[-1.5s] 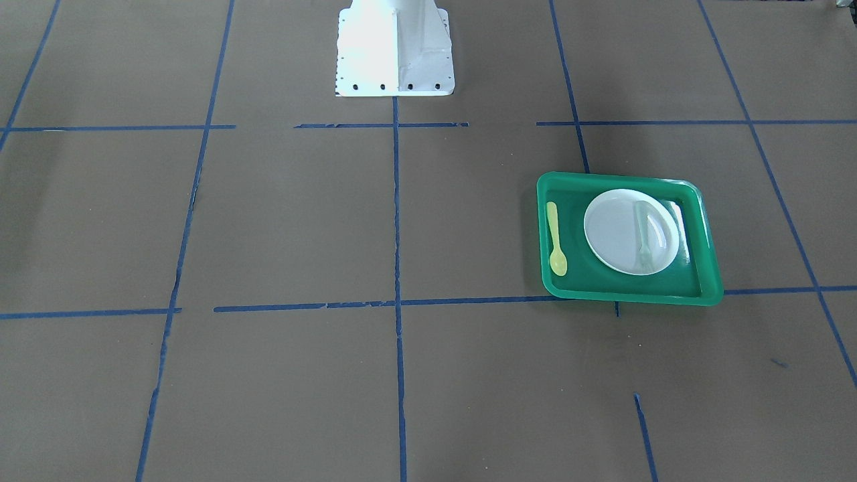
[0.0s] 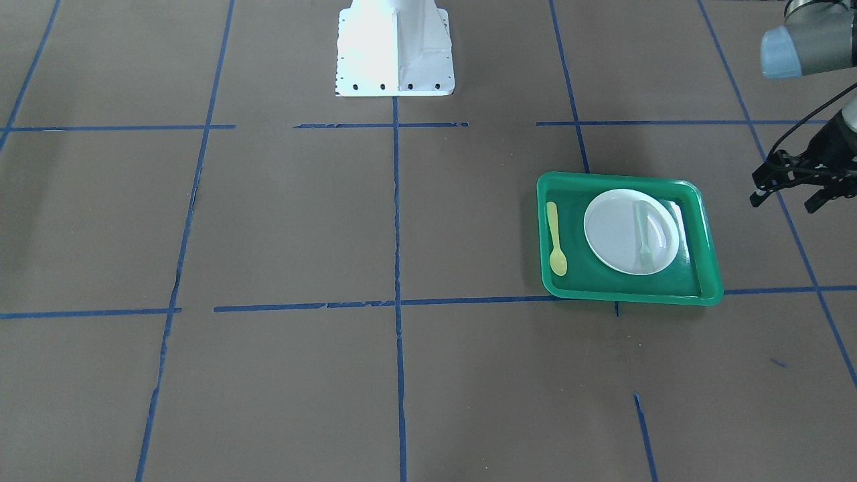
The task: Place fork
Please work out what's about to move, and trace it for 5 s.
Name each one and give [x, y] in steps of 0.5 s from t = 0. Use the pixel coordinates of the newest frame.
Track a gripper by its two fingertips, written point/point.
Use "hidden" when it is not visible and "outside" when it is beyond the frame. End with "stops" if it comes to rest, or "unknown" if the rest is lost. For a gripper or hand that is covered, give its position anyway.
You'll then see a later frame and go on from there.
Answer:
pale translucent plastic fork: [643, 234] [643, 234] [643, 234] [643, 234] [643, 234] [642, 234] [640, 233] [638, 232] [658, 234] [681, 236] [700, 239]
robot's left gripper: [809, 207]/[759, 201] [719, 225]/[671, 220] [679, 231]/[634, 226] [664, 231]/[631, 227] [661, 230]/[630, 226] [659, 230]/[630, 226] [657, 230]/[632, 227] [640, 223]/[632, 222] [649, 222]/[640, 221] [695, 230]/[686, 229] [705, 230]/[696, 229]

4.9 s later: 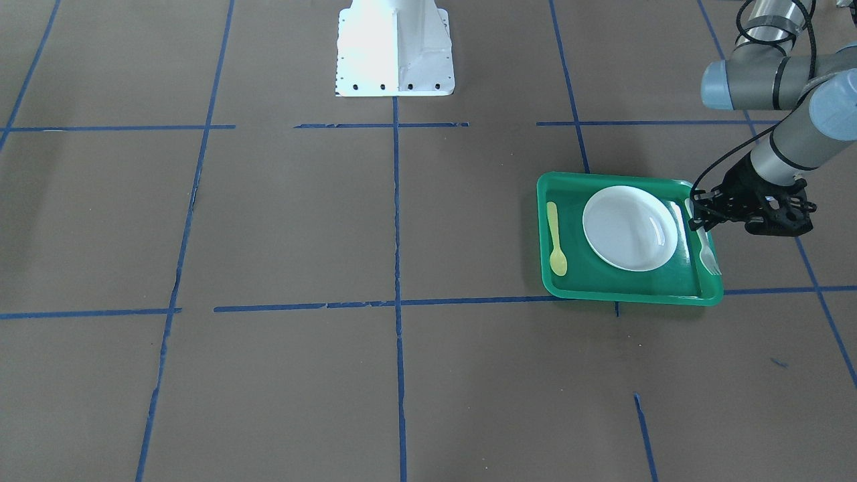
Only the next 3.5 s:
pale translucent plastic fork: [700, 238] [698, 240] [695, 241] [690, 244] [685, 247] stops
robot's left gripper: [704, 227]/[695, 227] [705, 236]/[697, 235] [693, 231]/[684, 230] [705, 229]/[674, 225] [770, 220]/[727, 217] outside/[856, 170] outside outside

